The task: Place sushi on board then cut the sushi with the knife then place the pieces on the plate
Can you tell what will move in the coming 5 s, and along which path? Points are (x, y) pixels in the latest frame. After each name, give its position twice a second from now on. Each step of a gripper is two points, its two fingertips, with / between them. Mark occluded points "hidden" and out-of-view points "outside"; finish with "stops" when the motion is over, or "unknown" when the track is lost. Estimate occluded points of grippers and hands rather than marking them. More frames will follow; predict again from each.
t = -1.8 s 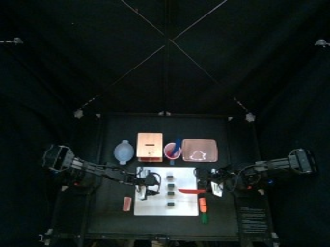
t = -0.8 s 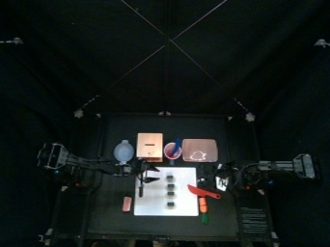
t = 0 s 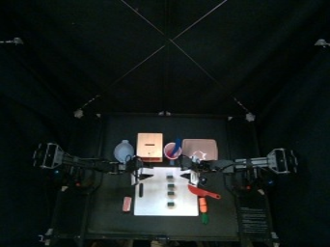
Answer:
dark green sushi piece: (170, 178) (170, 178) (170, 178) (172, 175) (179, 166) (187, 155) (188, 151) (188, 151) (188, 151) (188, 151) hidden
dark green sushi piece: (171, 187) (171, 187) (171, 187) (171, 187) (171, 187) (171, 187) (171, 187) (171, 187) (171, 187) (171, 187) (176, 179)
right gripper: (180, 176)/(180, 166) (176, 177)/(176, 169) (172, 179)/(172, 173) (171, 177)/(171, 173) (177, 168)/(179, 163) (185, 156)/(187, 152) (186, 154)/(189, 148) (183, 160)/(186, 152) (178, 173)/(179, 165) (172, 185)/(172, 178) (175, 182)/(174, 175)

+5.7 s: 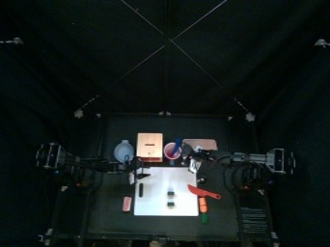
dark green sushi piece: (187, 161) (195, 153) (199, 151) stops
dark green sushi piece: (171, 194) (171, 194) (171, 194) (171, 194) (171, 194) (173, 191) (179, 181) (199, 157) (206, 153) stops
right gripper: (185, 163)/(186, 159) (193, 155)/(195, 151) (195, 152)/(200, 145) (182, 174)/(183, 165) (172, 192)/(172, 184) (172, 193)/(171, 188) (177, 183)/(177, 178) (196, 158)/(199, 154) (204, 155)/(207, 150) (194, 170)/(197, 165) (182, 188)/(183, 183)

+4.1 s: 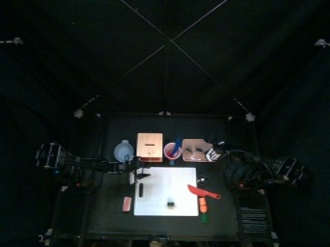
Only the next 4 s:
dark green sushi piece: (171, 205) (171, 205) (171, 205) (172, 202) (178, 188) (184, 175) (194, 158) (203, 145) (203, 145)
right gripper: (204, 155)/(208, 150) (192, 173)/(194, 169) (179, 191)/(180, 187) (171, 203)/(170, 199) (176, 190)/(176, 186) (182, 176)/(183, 172) (192, 159)/(194, 155) (200, 147)/(204, 142) (200, 147)/(205, 142)

